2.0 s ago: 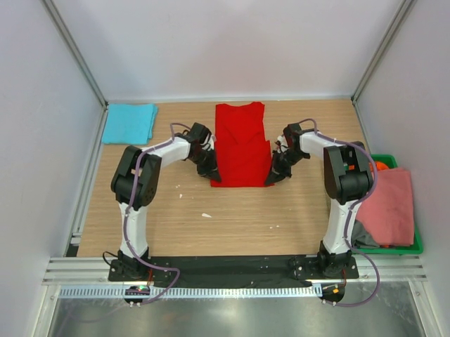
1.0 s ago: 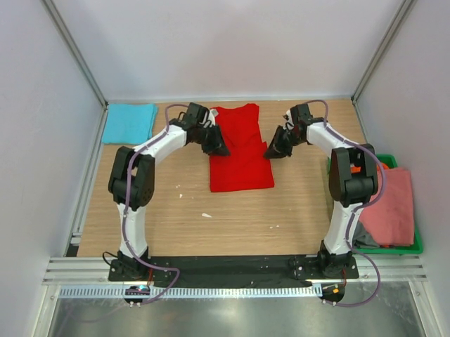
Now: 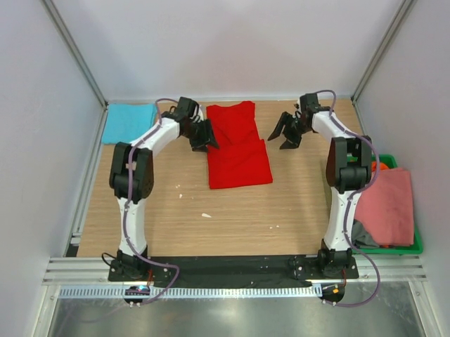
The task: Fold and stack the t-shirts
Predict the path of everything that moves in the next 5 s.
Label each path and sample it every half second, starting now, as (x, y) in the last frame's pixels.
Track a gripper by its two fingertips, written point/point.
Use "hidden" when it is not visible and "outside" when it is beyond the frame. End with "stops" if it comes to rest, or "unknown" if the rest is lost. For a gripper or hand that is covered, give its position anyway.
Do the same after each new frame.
red t-shirt: (236, 147) (236, 147) (236, 147) (236, 147) (236, 147) (236, 147) (236, 147) (232, 159) (228, 178) (226, 186) (225, 178)
robot's left gripper: (210, 151)/(219, 148) (201, 192)/(208, 185) (207, 192)/(212, 182) (207, 192)/(209, 181) (211, 187)/(211, 180) (211, 186)/(211, 181) (209, 184)/(209, 184) (205, 194)/(205, 194) (199, 214)/(199, 214) (191, 220)/(191, 220) (190, 186)/(190, 186)
robot's right gripper: (268, 141)/(279, 148) (272, 178)/(280, 186) (272, 178)/(279, 188) (270, 178)/(274, 186) (269, 177)/(272, 184) (268, 177)/(270, 184) (267, 181)/(267, 181) (266, 193)/(266, 193) (263, 217)/(263, 217) (261, 220)/(261, 220) (259, 188)/(259, 188)

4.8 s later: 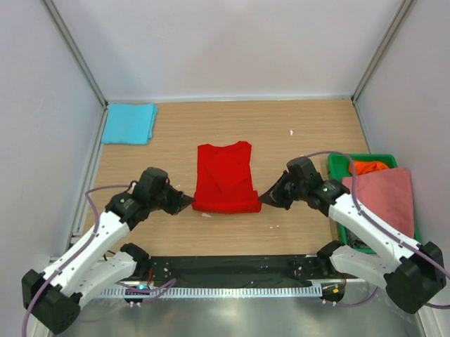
red t-shirt: (225, 180) (225, 175) (224, 171) (225, 167) (225, 165) (225, 163) (225, 163) (225, 163) (225, 163) (223, 159) (220, 153)
robot's left gripper: (192, 199)/(192, 199) (191, 171)/(191, 171) (194, 159)/(194, 159) (195, 147)/(195, 147) (194, 142)/(196, 139) (193, 133)/(203, 125) (193, 144)/(203, 141) (195, 145)/(203, 143) (198, 145)/(201, 144) (197, 143)/(197, 143) (192, 138)/(192, 138)
robot's right gripper: (260, 200)/(260, 200) (257, 171)/(257, 171) (257, 163)/(257, 163) (254, 150)/(254, 150) (251, 137)/(254, 140) (258, 124)/(269, 134) (253, 143)/(262, 147) (248, 148)/(256, 151) (249, 146)/(254, 148) (252, 141)/(252, 141) (243, 128)/(243, 128)

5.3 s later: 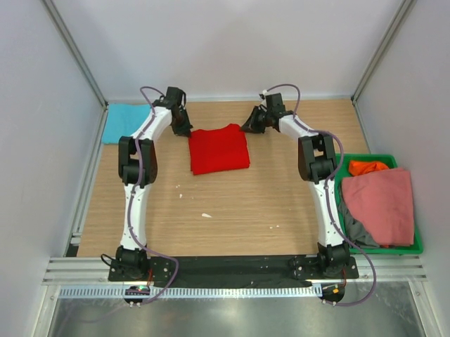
robot's left gripper: (190, 136)/(190, 136) (185, 136)/(193, 133) (194, 135)/(201, 132) (195, 165)/(202, 162) (193, 167)/(200, 163) (195, 169)/(199, 167) (197, 168)/(197, 168) (196, 168)/(196, 168) (196, 169)/(196, 169) (179, 159)/(196, 153) (176, 146)/(192, 140)
robot's right gripper: (242, 130)/(242, 130) (245, 117)/(251, 121) (253, 136)/(259, 138) (251, 153)/(256, 155) (246, 158)/(251, 160) (248, 163)/(252, 164) (249, 162)/(249, 162) (256, 161)/(256, 161) (258, 166)/(258, 166) (265, 161)/(273, 160) (247, 173)/(264, 172)

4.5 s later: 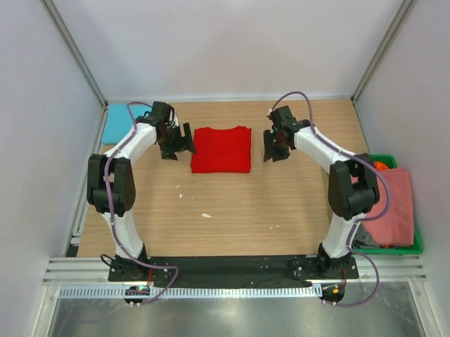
red t-shirt: (221, 150) (221, 150) (221, 150) (221, 150) (223, 149) (226, 146) (226, 145) (227, 143) (228, 143) (223, 143) (197, 137)
robot's left gripper: (179, 159)/(196, 153) (176, 146)/(192, 140) (144, 159)/(160, 145) (136, 175)/(150, 158) (138, 179)/(153, 160) (167, 182)/(176, 161) (196, 164)/(199, 142) (205, 155)/(206, 134) (206, 145)/(208, 130) (206, 134)/(206, 134) (184, 119)/(184, 119)
robot's right gripper: (265, 160)/(273, 160) (247, 173)/(263, 172) (226, 185)/(233, 169) (215, 182)/(215, 169) (210, 169)/(210, 169) (215, 162)/(215, 162) (218, 156)/(218, 156) (220, 154)/(220, 154) (221, 153)/(221, 153) (218, 161)/(231, 143) (256, 174)/(278, 160)

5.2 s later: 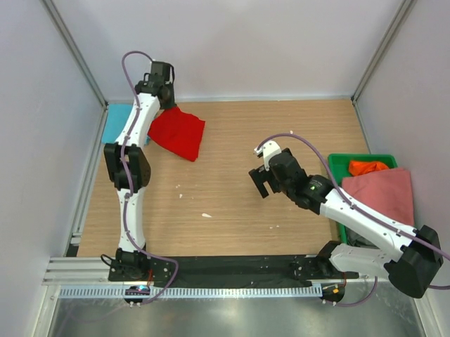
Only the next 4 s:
red t-shirt: (178, 133) (159, 124) (142, 117) (137, 116) (134, 117) (131, 118) (128, 119) (126, 121) (124, 122)
robot's left gripper: (168, 108)/(169, 108) (145, 100)/(145, 100) (138, 89)/(138, 89) (128, 88)/(128, 88) (123, 89)/(123, 89) (113, 96)/(113, 96) (109, 101)/(110, 101) (92, 105)/(113, 101) (176, 114)/(200, 115)
robot's right gripper: (261, 183)/(282, 169) (258, 187)/(278, 173) (255, 191)/(275, 176) (253, 190)/(272, 175) (251, 190)/(270, 175) (245, 188)/(264, 172) (239, 184)/(257, 169) (238, 184)/(258, 171) (261, 190)/(283, 189)

